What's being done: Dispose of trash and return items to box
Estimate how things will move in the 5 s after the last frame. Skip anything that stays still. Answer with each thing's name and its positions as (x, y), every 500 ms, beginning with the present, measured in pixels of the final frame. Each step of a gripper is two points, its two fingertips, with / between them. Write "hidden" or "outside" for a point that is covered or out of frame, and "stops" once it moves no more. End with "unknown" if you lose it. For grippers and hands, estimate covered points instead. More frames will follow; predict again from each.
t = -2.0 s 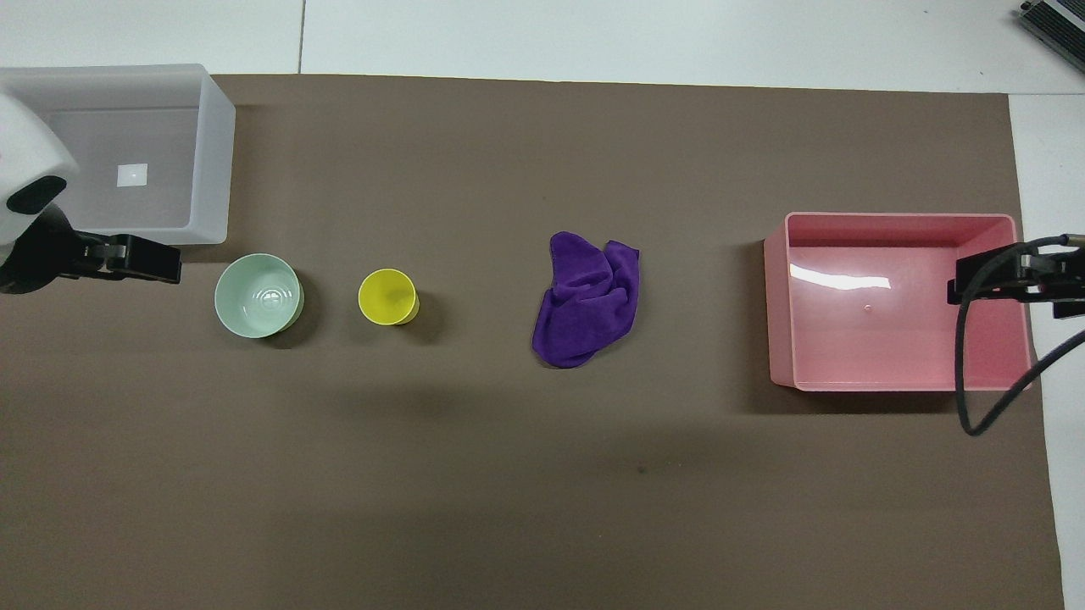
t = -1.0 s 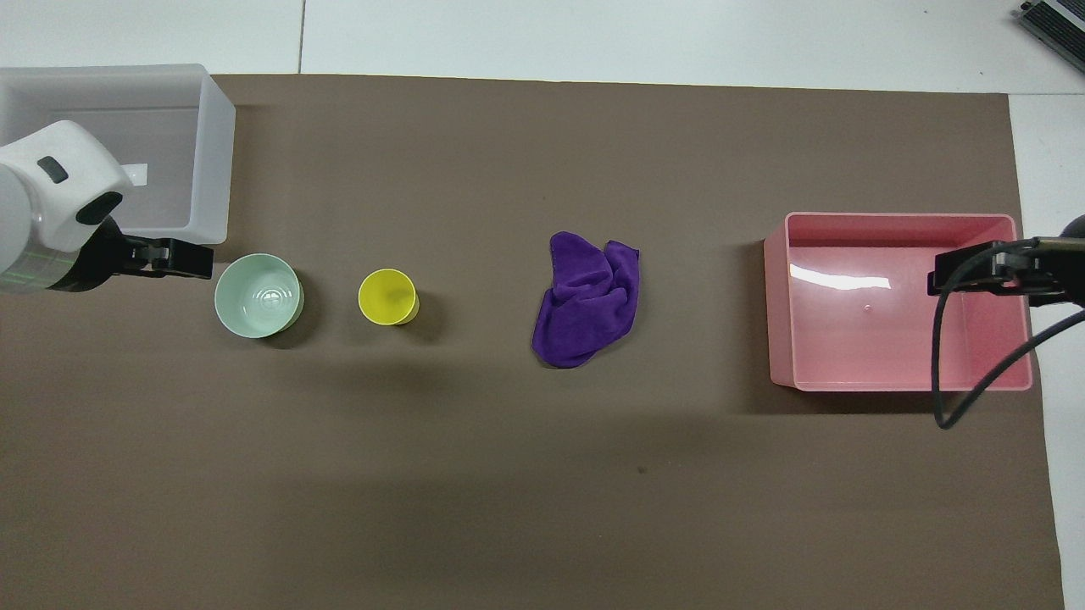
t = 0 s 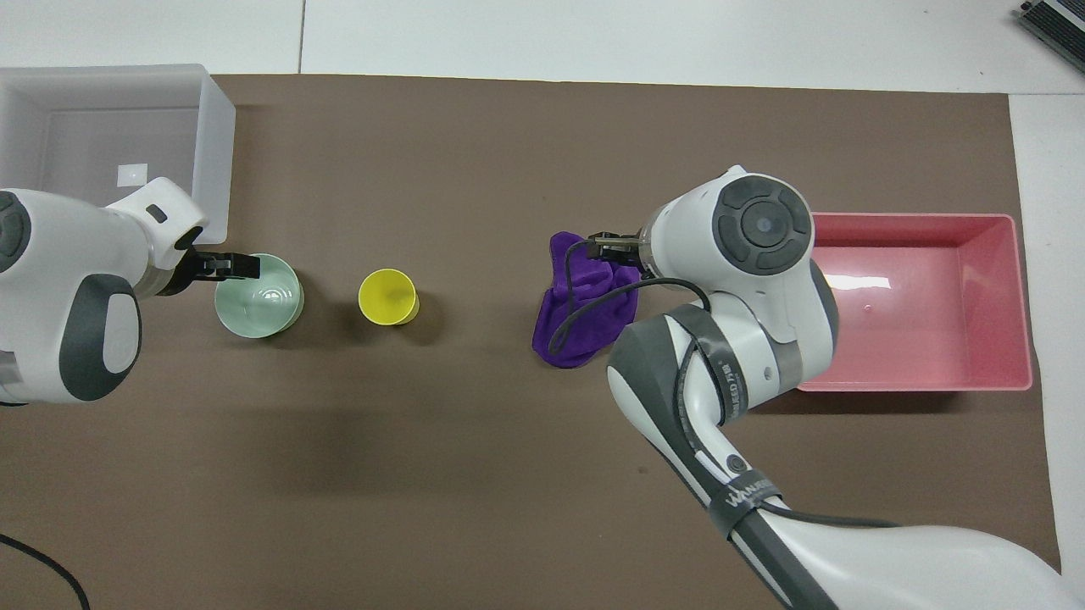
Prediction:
pale green bowl: (259, 295) (260, 295) (262, 287) (236, 243) (189, 175) (130, 130) (129, 117) (139, 129) (138, 149) stops
purple cloth: (587, 300) (587, 300) (587, 299) (605, 290) (737, 267) (887, 267) (897, 303) (872, 313) (862, 316) stops
robot's left gripper: (247, 269)/(181, 270) (253, 286)/(196, 287) (228, 282)/(224, 282) (187, 242)/(184, 243) (135, 178)/(133, 179) (78, 140)/(76, 140) (82, 127)/(80, 128) (90, 138)/(88, 139) (94, 165)/(89, 167) (103, 130)/(54, 140) (186, 172)/(116, 174)
robot's right gripper: (675, 260)/(609, 252) (631, 282)/(573, 277) (609, 291)/(590, 288) (616, 275)/(610, 274) (770, 247)/(763, 246) (922, 248)/(915, 249) (923, 284)/(916, 285) (902, 298)/(893, 299) (928, 285)/(872, 290) (902, 279)/(833, 274) (948, 283)/(866, 273)

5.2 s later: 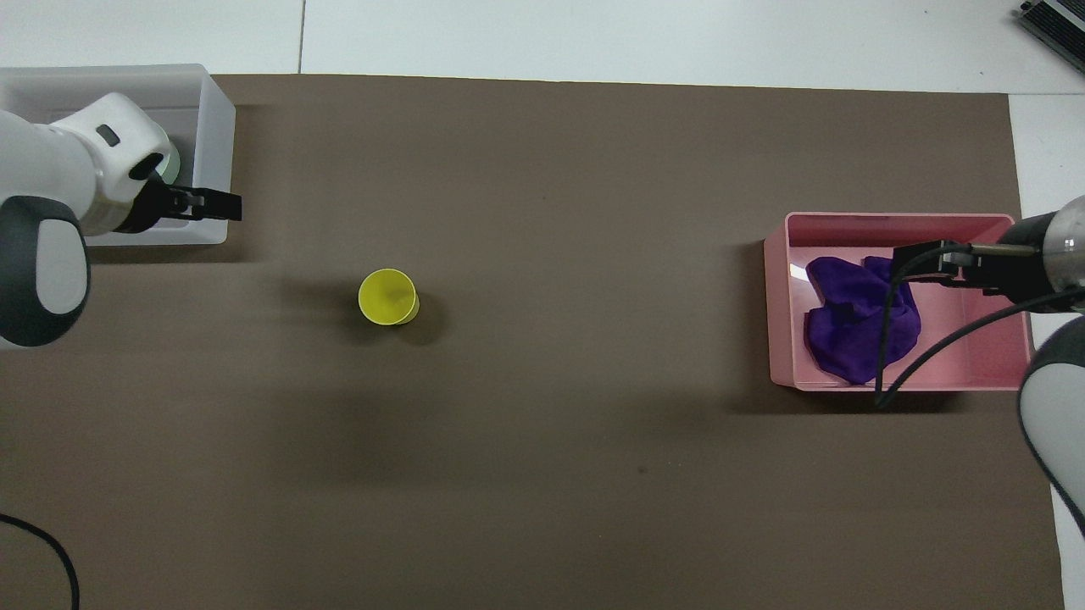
yellow cup: (388, 297) (388, 297) (388, 297) (390, 300) (277, 233) (151, 171) (104, 142) (103, 142) (112, 149) (125, 156) (124, 158)
robot's left gripper: (232, 211)/(162, 208) (330, 271)/(265, 265) (377, 292)/(330, 286) (369, 297)/(364, 296) (261, 228)/(260, 228) (106, 165)/(104, 166) (69, 144)/(67, 144) (68, 146)/(66, 146) (81, 151)/(80, 152) (91, 154)/(82, 156) (93, 129)/(28, 134)
robot's right gripper: (984, 284)/(895, 273) (1067, 302)/(966, 287) (1060, 309)/(961, 294) (1061, 309)/(962, 294) (1065, 309)/(965, 294) stops

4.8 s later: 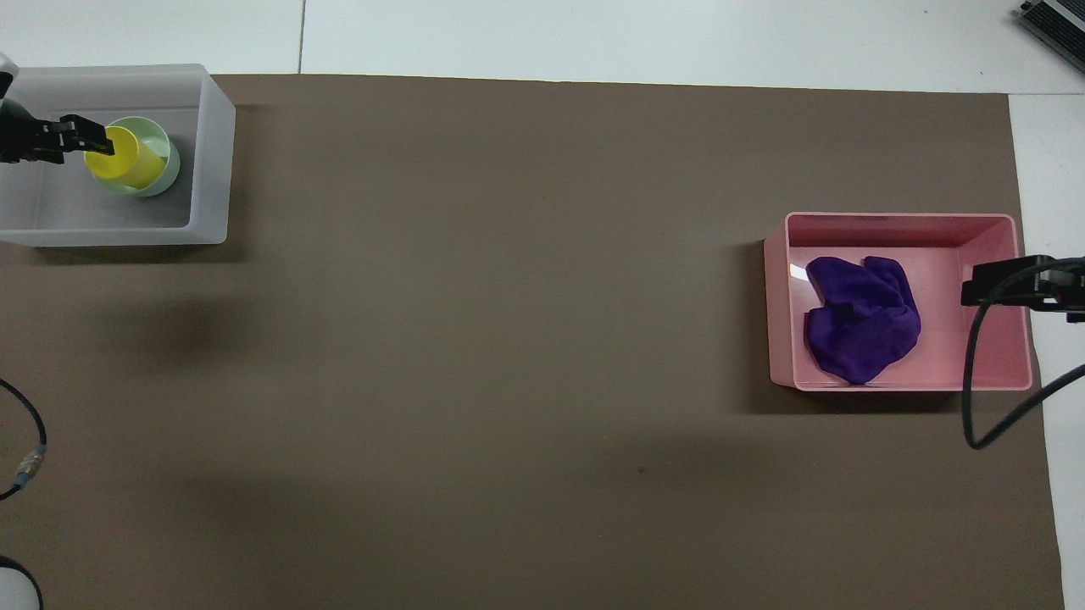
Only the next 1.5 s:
robot's left gripper: (101, 148)/(58, 155) (113, 124)/(38, 117) (193, 212)/(112, 198) (136, 265)/(42, 249)

